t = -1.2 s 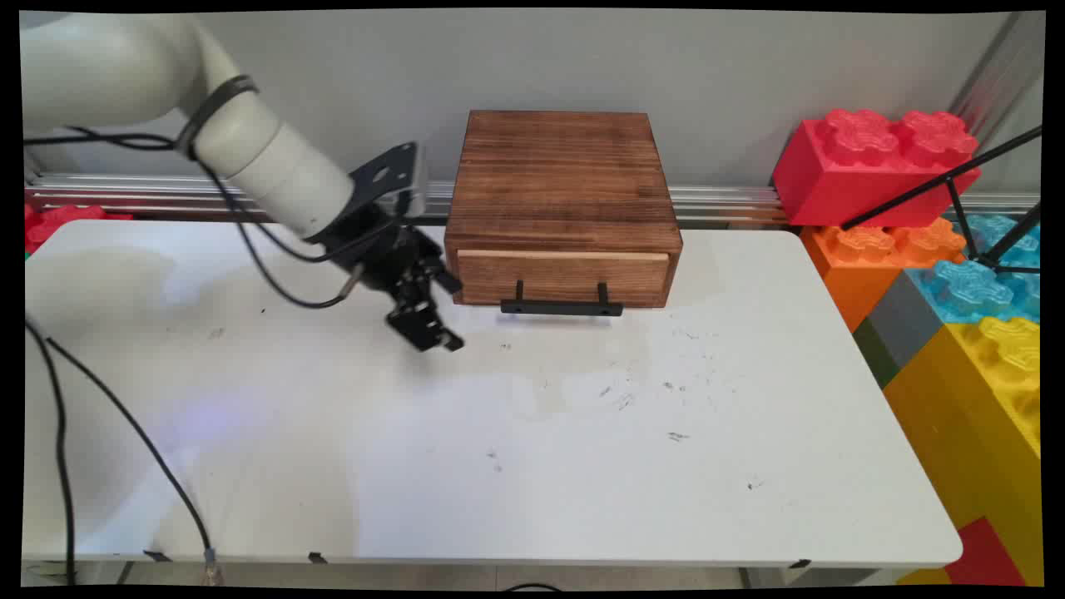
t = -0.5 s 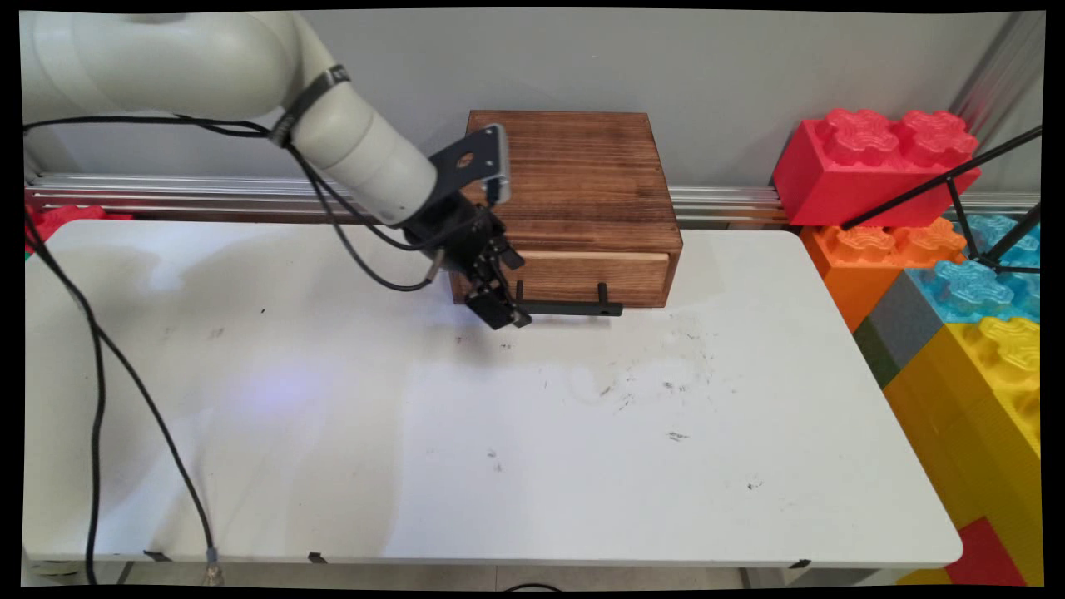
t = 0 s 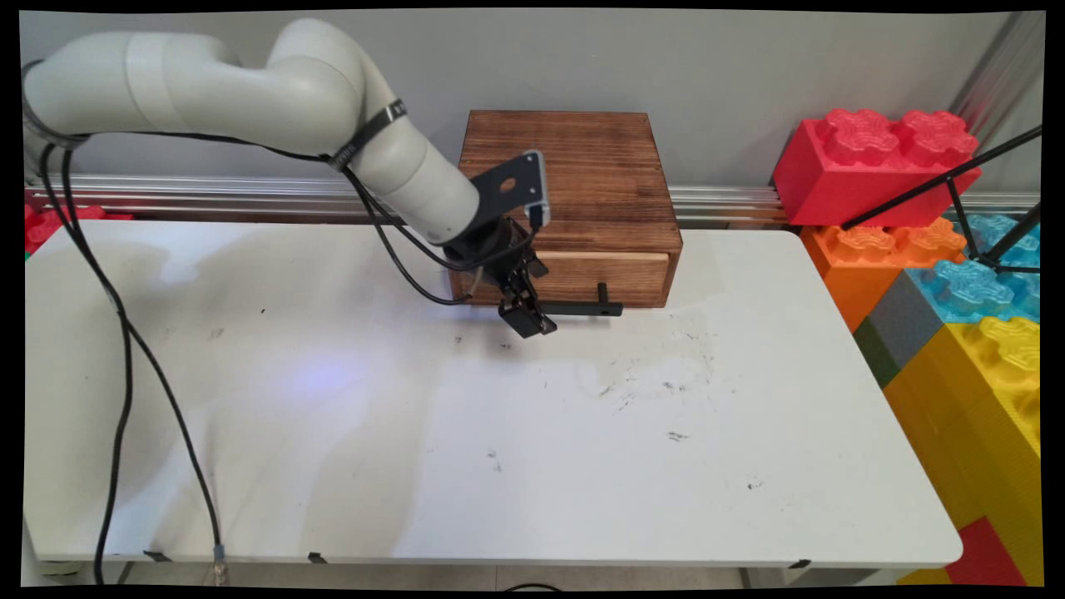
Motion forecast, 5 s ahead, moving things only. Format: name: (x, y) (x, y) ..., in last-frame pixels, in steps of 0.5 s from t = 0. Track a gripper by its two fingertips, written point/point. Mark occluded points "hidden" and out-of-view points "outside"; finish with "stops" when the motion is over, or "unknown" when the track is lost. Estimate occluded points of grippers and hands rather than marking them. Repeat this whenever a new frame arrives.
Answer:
wooden drawer with black handle: (561, 221) (561, 221) (561, 221) (561, 222) (561, 226) (562, 231) (562, 238) (563, 255) (565, 276) (566, 292) (567, 304)
blue snack packet: hidden hidden hidden hidden hidden hidden hidden (559, 264) (560, 282) (561, 297) (561, 309)
black robot gripper: (553, 328)/(544, 271) (563, 338)/(556, 282) (568, 344)/(561, 287) (571, 350)/(564, 295) (573, 361)/(565, 304) (576, 371)/(567, 313) (577, 385)/(567, 325) (577, 409)/(567, 347) (571, 439)/(564, 373) (564, 465)/(557, 396) (564, 488)/(557, 415)

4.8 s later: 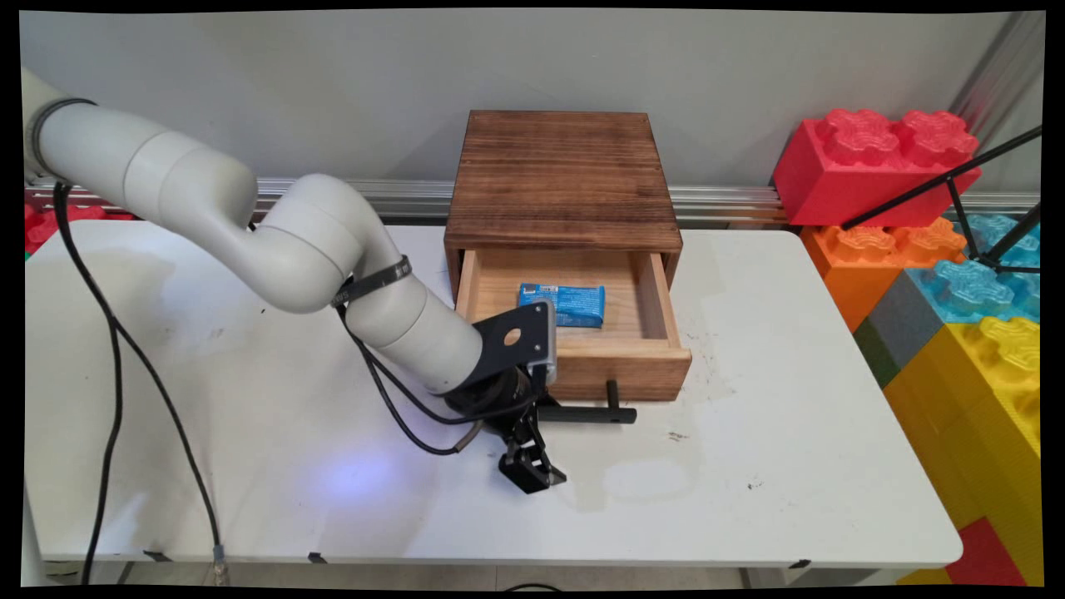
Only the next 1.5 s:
wooden drawer with black handle: (567, 299) (567, 312) (569, 326) (570, 339)
blue snack packet: (561, 304) (561, 317) (561, 329) (561, 341)
black robot gripper: (561, 479)/(554, 408) (569, 501)/(560, 425) (574, 523)/(565, 443) (575, 542)/(567, 459)

